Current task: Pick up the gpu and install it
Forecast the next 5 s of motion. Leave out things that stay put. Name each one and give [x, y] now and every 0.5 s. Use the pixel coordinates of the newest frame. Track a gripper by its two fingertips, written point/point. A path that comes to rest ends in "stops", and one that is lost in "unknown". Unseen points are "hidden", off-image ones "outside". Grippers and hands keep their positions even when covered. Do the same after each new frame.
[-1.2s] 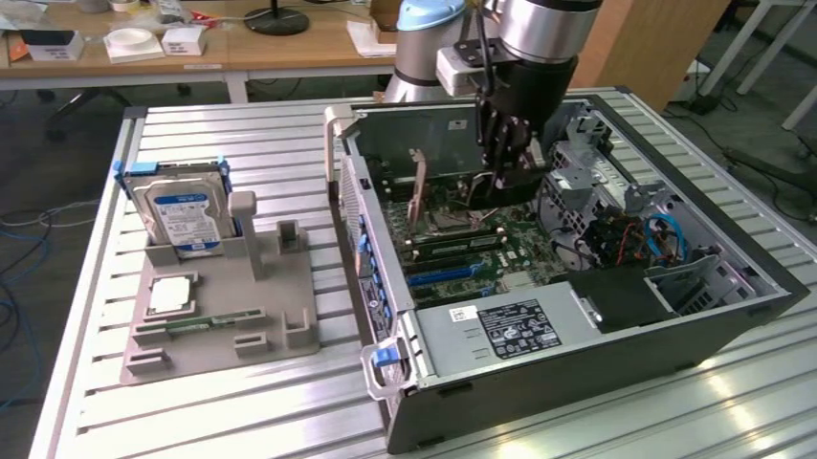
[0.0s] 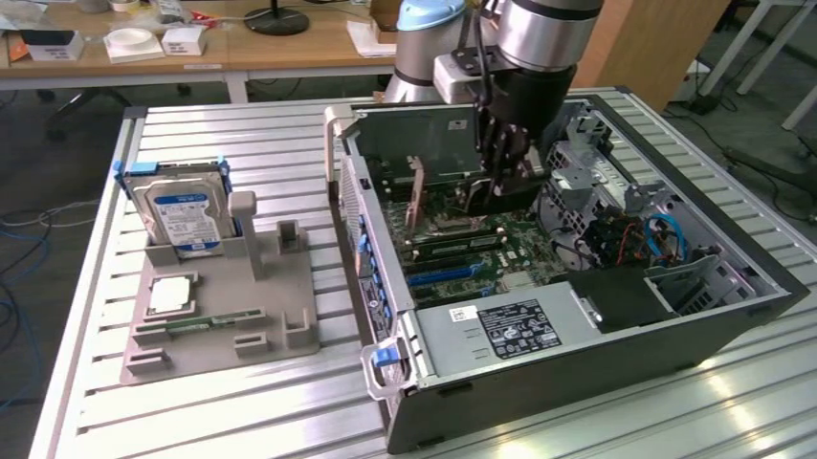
graphics card with metal bracket: [476, 200] [474, 204] [472, 207] [471, 211] [469, 215] [466, 220] [464, 225] [462, 229] [461, 232] [460, 236] [459, 239]
gripper: [486, 196]/[491, 206] [481, 198]/[487, 208] [476, 201]/[481, 211] [477, 207]/[483, 217] [477, 212]/[483, 222] [475, 217]/[480, 228] [472, 223]/[477, 234] [471, 228]/[476, 238] [468, 232]/[473, 242] [467, 236]/[471, 247] [465, 240]/[470, 251]

